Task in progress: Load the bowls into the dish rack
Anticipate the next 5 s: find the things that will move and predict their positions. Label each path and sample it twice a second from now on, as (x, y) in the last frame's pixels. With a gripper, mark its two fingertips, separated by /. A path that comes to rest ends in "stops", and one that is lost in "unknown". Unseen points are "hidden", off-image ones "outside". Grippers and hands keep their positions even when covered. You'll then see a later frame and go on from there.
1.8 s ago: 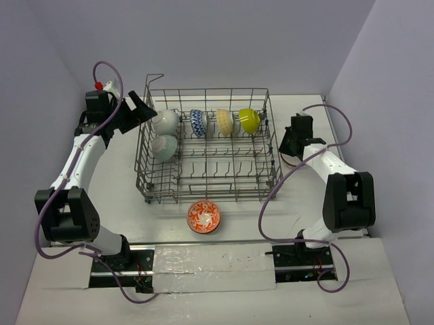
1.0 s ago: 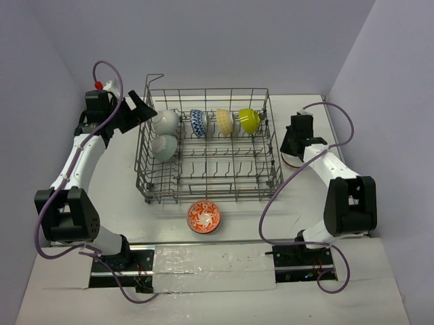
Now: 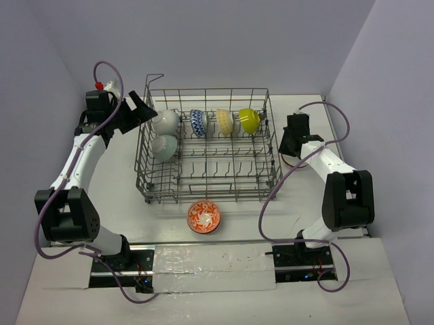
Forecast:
orange bowl with white inside: (294, 156) (295, 156) (295, 157) (296, 157) (296, 157) (296, 156) (296, 156) (297, 153) (298, 148) (284, 141) (271, 134)
robot's right gripper: (283, 150)/(286, 151) (282, 151)/(285, 152) (282, 153)/(285, 153) (283, 152)/(284, 152) (284, 152)/(285, 152) (285, 151)/(285, 151) (284, 146)/(284, 146) (286, 143)/(287, 143) (289, 140)/(289, 140) (283, 132)/(283, 132) (267, 126)/(267, 126)

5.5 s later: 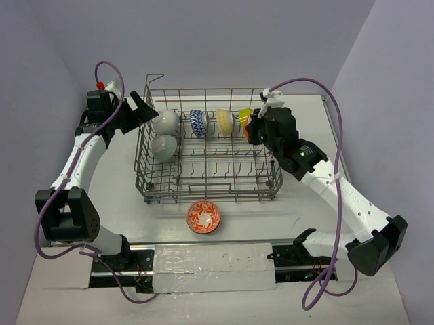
orange bowl with white inside: (258, 128) (225, 131) (207, 143) (190, 151) (179, 156) (168, 160) (160, 165) (160, 168) (159, 170) (155, 168) (153, 168)
robot's right gripper: (248, 126)/(248, 126) (220, 129)/(220, 129) (201, 140)/(202, 140) (183, 148)/(184, 148) (172, 152)/(172, 152) (163, 154)/(163, 154) (154, 160)/(154, 160) stops

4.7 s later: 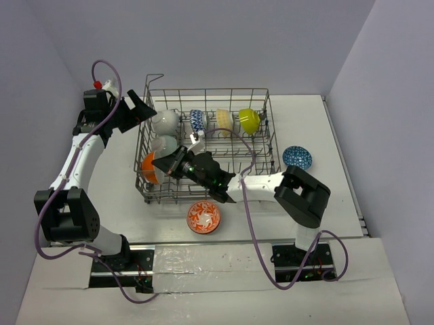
orange bowl with white inside: (153, 167) (154, 169) (154, 170) (157, 172) (159, 173) (160, 173) (155, 173) stops
robot's right gripper: (153, 162)/(153, 162) (152, 161)/(153, 161) (153, 164)/(153, 164) (155, 166)/(155, 166) (160, 166)/(160, 166) (162, 166)/(165, 168) (168, 168)/(172, 170) (171, 169)/(176, 171) (165, 171)/(170, 172) (162, 166)/(167, 168) (155, 163)/(160, 165)

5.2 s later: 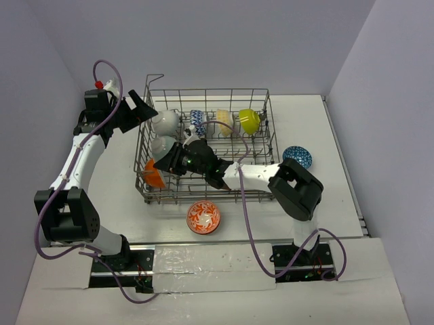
orange bowl with white inside: (155, 173) (157, 173) (159, 172) (161, 172) (163, 173) (163, 176) stops
robot's right gripper: (154, 165)/(158, 166) (154, 166)/(155, 166) (162, 165)/(162, 165) (167, 166)/(168, 166) (170, 167)/(171, 167) (177, 171)/(180, 172) (178, 174)/(183, 175) (181, 131)/(189, 130) (240, 119)/(251, 120) (265, 151)/(275, 152) (240, 165)/(247, 159)

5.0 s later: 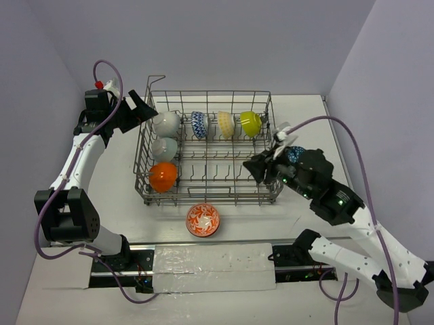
robot's left gripper: (140, 122)/(156, 112) (137, 121)/(153, 112) (108, 108)/(129, 97) (103, 80)/(124, 73) (181, 88)/(199, 92) (207, 132)/(214, 136) (204, 178)/(213, 187) (211, 213)/(217, 222) (209, 222)/(212, 225) (208, 222)/(216, 233) (207, 225)/(215, 236)
robot's right gripper: (242, 162)/(250, 157) (233, 173)/(241, 166) (240, 168)/(249, 160) (254, 159)/(267, 154) (285, 152)/(300, 154) (290, 151)/(306, 155) (293, 150)/(309, 155) stops

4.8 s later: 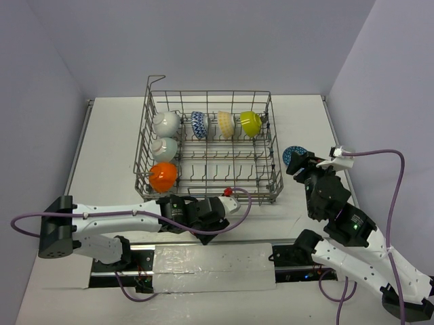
robot's left gripper: (206, 225)/(214, 236) (208, 225)/(216, 237) (207, 227)/(215, 239) (209, 231)/(213, 236) (209, 232)/(211, 235) (209, 231)/(211, 233) (210, 229)/(210, 230) (209, 228)/(209, 229) (209, 223)/(209, 223) stops

